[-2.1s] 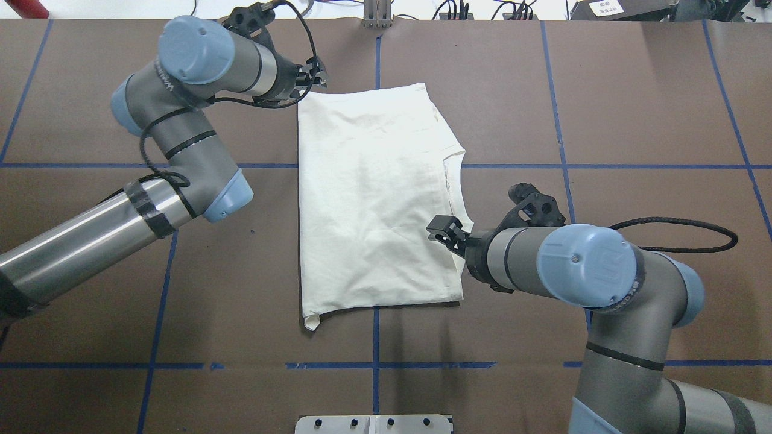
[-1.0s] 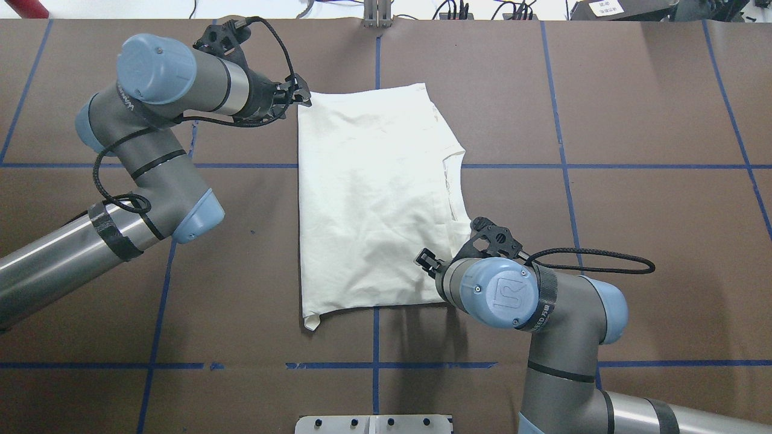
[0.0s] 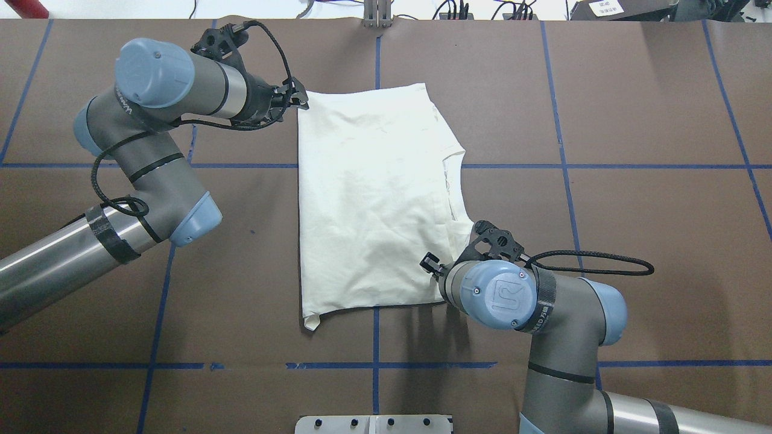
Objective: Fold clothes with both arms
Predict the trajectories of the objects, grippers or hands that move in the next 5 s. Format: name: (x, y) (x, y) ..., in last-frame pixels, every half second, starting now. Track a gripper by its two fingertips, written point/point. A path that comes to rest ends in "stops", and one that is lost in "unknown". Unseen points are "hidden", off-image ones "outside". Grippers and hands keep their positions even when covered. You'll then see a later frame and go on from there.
white shirt: (376, 200) (376, 200) (377, 201) (379, 206) (381, 210) (382, 211) (382, 211) (382, 211) (382, 211) (382, 215) (382, 228)
robot's left gripper: (283, 117)/(306, 105) (282, 118)/(305, 107) (277, 120)/(300, 109) (274, 143)/(297, 130) (291, 235)/(314, 221) (294, 297)/(320, 280) (290, 328)/(318, 310) (296, 334)/(317, 321) (301, 330)/(312, 323) (308, 324)/(309, 323) (318, 346)/(320, 345)
robot's right gripper: (435, 273)/(454, 288) (443, 280)/(444, 281) (439, 279)/(441, 280) (440, 284)/(442, 285) (445, 297)/(446, 298) (447, 298)/(448, 299) (448, 298)/(450, 299) (448, 298)/(450, 299) (448, 298)/(450, 299) (448, 298)/(450, 300) (454, 310)/(455, 311)

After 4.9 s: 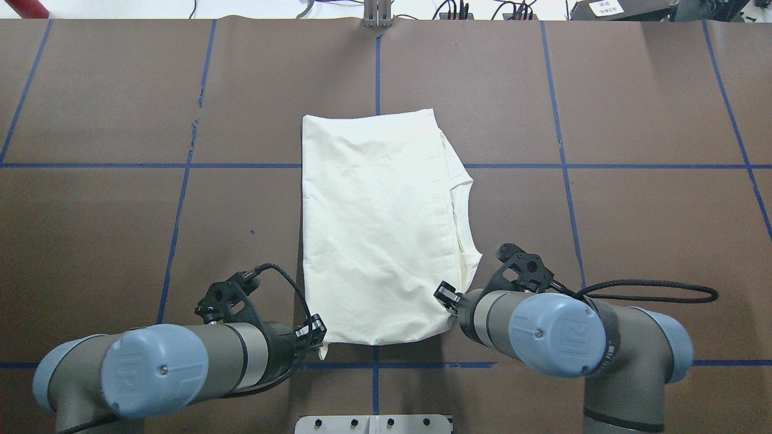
white shirt: (382, 230) (378, 219) (376, 208) (378, 201) (381, 194) (378, 187) stops
robot's left gripper: (317, 340)/(318, 338) (315, 326)/(317, 324) (301, 236)/(303, 235) (303, 185)/(304, 184) (302, 159)/(303, 159) (303, 141)/(304, 140) (294, 126)/(306, 120) (282, 146)/(282, 146) (292, 164)/(292, 164) (306, 188)/(307, 188) (321, 219)/(321, 219)
robot's right gripper: (450, 307)/(452, 308) (457, 284)/(459, 285) (446, 214)/(447, 216) (440, 191)/(442, 193) (432, 179)/(433, 181) (428, 165)/(429, 166) (428, 160)/(429, 161) stops

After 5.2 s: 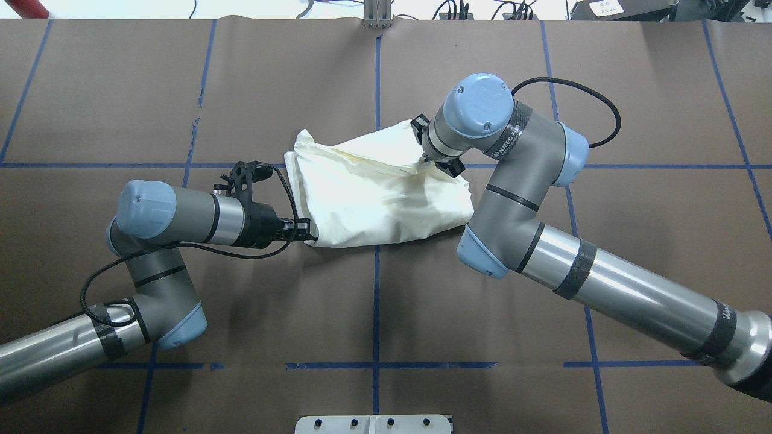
robot's left gripper: (326, 236)/(326, 236) (325, 278)/(325, 278) (308, 291)/(308, 291) (336, 236)/(336, 236) (343, 216)/(343, 216) (328, 218)/(328, 218) (314, 229)/(314, 229) (290, 243)/(290, 243) (214, 205)/(214, 205) (75, 166)/(75, 166) outside
robot's right gripper: (427, 156)/(428, 158) (427, 156)/(428, 158) (414, 139)/(424, 151) (402, 110)/(430, 143) (399, 134)/(429, 167) (401, 138)/(430, 170) (403, 133)/(433, 165) (415, 129)/(446, 161) (488, 137)/(525, 164) (595, 142)/(639, 160) (754, 156)/outside

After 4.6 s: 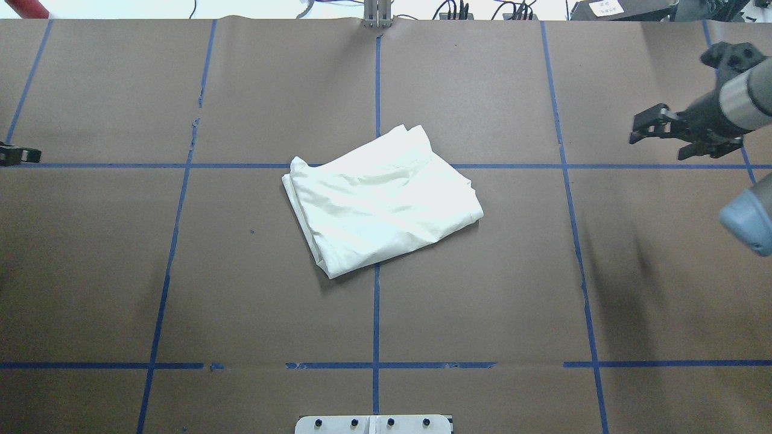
robot's left gripper: (36, 155)/(36, 155) outside outside outside outside outside outside outside outside outside outside
robot's right gripper: (638, 141)/(683, 156) outside outside outside outside outside stops

